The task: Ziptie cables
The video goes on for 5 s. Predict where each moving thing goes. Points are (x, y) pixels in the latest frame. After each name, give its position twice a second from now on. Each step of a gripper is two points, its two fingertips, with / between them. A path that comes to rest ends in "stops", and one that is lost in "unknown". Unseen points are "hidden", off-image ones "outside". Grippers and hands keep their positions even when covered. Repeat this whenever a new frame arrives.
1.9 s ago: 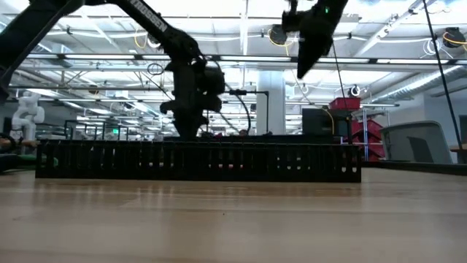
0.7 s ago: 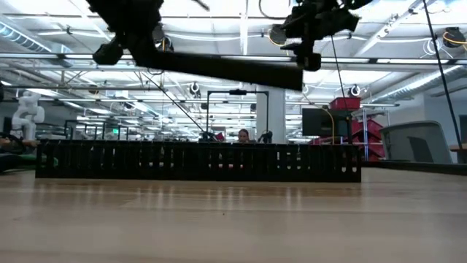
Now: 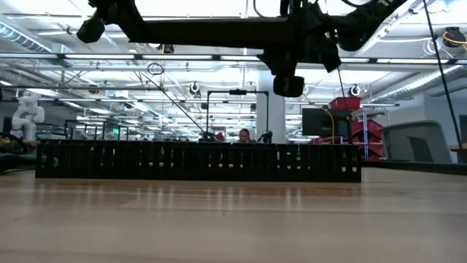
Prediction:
long black cable duct cover: (221, 32) (224, 26) (223, 14) (225, 18) (225, 36) (225, 35) (225, 38) (227, 49) (230, 60) (234, 71) (236, 82)
robot's left gripper: (149, 32)/(148, 33) (149, 32)/(148, 33) (154, 38)/(154, 39) (159, 34)/(156, 40) (145, 40)/(143, 47) (148, 39)/(146, 46) (144, 40)/(141, 48) (151, 34)/(151, 41) (145, 20)/(143, 30) (130, 22)/(125, 26) (126, 20)/(118, 15)
robot's right gripper: (256, 31)/(256, 54) (240, 19)/(237, 43) outside/(228, 1) (234, 13)/(234, 14) (242, 29)/(242, 29) (241, 28)/(241, 29) (243, 28)/(243, 29) (241, 26)/(241, 26) (243, 46)/(243, 46) (274, 73)/(274, 73) (274, 86)/(274, 86)

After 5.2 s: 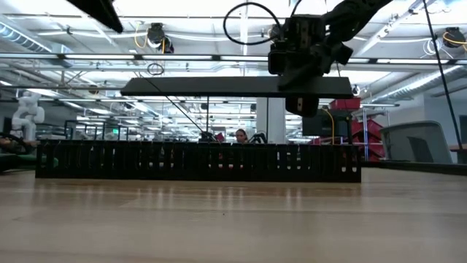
long black cable duct cover: (237, 87) (235, 76) (232, 64) (231, 55) (231, 51) (231, 49) (232, 50) (234, 50) (234, 72) (231, 115) (237, 154)
robot's left gripper: (123, 35)/(116, 31) (132, 66)/(115, 62) (134, 75)/(108, 78) (146, 64)/(125, 73) (149, 60)/(132, 71) (146, 62)/(133, 69) (145, 62)/(132, 69) (140, 67)/(125, 72) (154, 73)/(141, 77) (190, 90)/(184, 94) (190, 97)/(184, 102)
robot's right gripper: (277, 88)/(277, 88) (281, 85)/(281, 85) (277, 72)/(277, 72) (264, 53)/(264, 53) (265, 50)/(265, 50) (263, 48)/(263, 48) (255, 46)/(255, 58) (245, 33)/(243, 58) (256, 54)/(257, 59) (255, 46)/(255, 48) (246, 94)/(247, 97)

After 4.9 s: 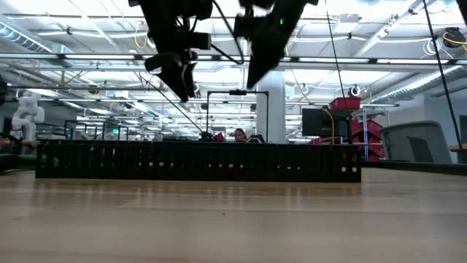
long black cable duct cover: (237, 152) (237, 162) (237, 162) (237, 162) (237, 162) (242, 147) (246, 122) (243, 128) (244, 162) stops
robot's left gripper: (192, 97)/(186, 101) (173, 113)/(166, 117) (150, 140)/(143, 142) (153, 126)/(147, 127) (152, 122)/(149, 122) (154, 96)/(152, 92) (160, 67)/(164, 68) (175, 77)/(177, 78) (165, 89)/(165, 91) (164, 125)/(163, 125) (192, 122)/(191, 123)
robot's right gripper: (248, 85)/(249, 88) (259, 107)/(260, 108) (300, 141)/(305, 141) (293, 154)/(298, 155) (302, 171)/(304, 171) (310, 146)/(310, 146) (307, 77)/(307, 76) (301, 89)/(301, 89) (301, 123)/(301, 123) (307, 130)/(308, 134) (304, 148)/(306, 150)

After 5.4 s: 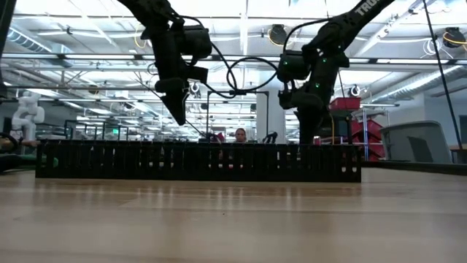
long black cable duct cover: (244, 162) (244, 162) (244, 162) (269, 145) (257, 127) (263, 164) (263, 164) (263, 164) (262, 163) (262, 153) (259, 137)
robot's left gripper: (182, 123)/(180, 125) (182, 123)/(180, 125) (177, 124)/(175, 125) (184, 102)/(182, 104) (191, 95)/(190, 91) (204, 88)/(202, 81) (185, 104)/(182, 100) (180, 109)/(177, 106) (178, 120)/(174, 119) (177, 121)/(174, 119) (196, 121)/(193, 122)
robot's right gripper: (301, 148)/(304, 150) (300, 170)/(304, 171) (307, 184)/(307, 184) (327, 129)/(327, 129) (296, 74)/(296, 74) (288, 55)/(288, 55) (343, 133)/(343, 134) (332, 158)/(335, 159) (320, 189)/(322, 188) (337, 159)/(337, 159) (313, 108)/(313, 108)

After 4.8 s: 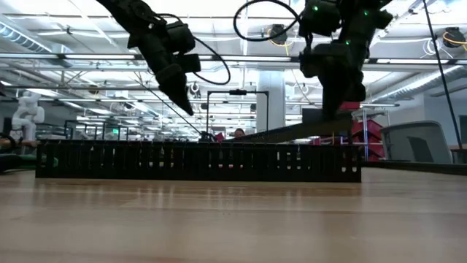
long black cable duct cover: (263, 140) (252, 132) (249, 131) (245, 129) (243, 124) (240, 119) (236, 109) (227, 86) (217, 39) (227, 48) (232, 49)
robot's left gripper: (192, 115)/(190, 113) (188, 134)/(183, 138) (191, 128)/(187, 137) (192, 139)/(188, 148) (194, 142)/(191, 153) (188, 147)/(188, 148) (173, 151)/(173, 151) (176, 113)/(175, 114) (170, 67)/(169, 68) (178, 81)/(178, 81) (185, 86)/(185, 87)
robot's right gripper: (324, 122)/(324, 122) (308, 104)/(308, 104) (305, 104)/(305, 104) (298, 99)/(298, 99) (293, 84)/(293, 85) (292, 81)/(292, 81) (275, 70)/(277, 75) (280, 85)/(290, 95) (250, 79)/(255, 98) (224, 50)/(223, 72) (220, 32)/(218, 52)

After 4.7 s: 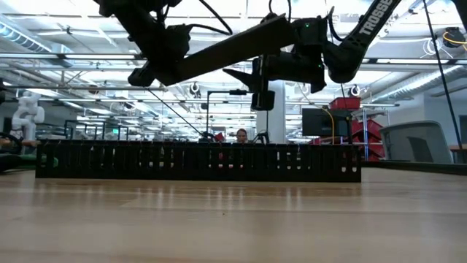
long black cable duct cover: (230, 50) (234, 47) (241, 53) (241, 57) (244, 60) (246, 67) (248, 77) (250, 87) (247, 87) (242, 82) (242, 82)
robot's left gripper: (179, 81)/(179, 82) (190, 91)/(189, 91) (193, 66)/(191, 70) (190, 66)/(189, 71) (185, 52)/(182, 65) (169, 23)/(173, 41) (162, 47)/(166, 45) (153, 70)/(147, 72) (154, 68)/(152, 71) (161, 85)/(154, 89) (161, 86)/(157, 92)
robot's right gripper: (224, 46)/(222, 68) (217, 34)/(216, 41) (218, 46)/(218, 48) (219, 49)/(219, 52) (219, 46)/(219, 49) (230, 101)/(230, 103) (260, 118)/(260, 118) (268, 104)/(268, 104) (267, 104)/(267, 103) (261, 100)/(261, 100) (260, 99)/(260, 99)

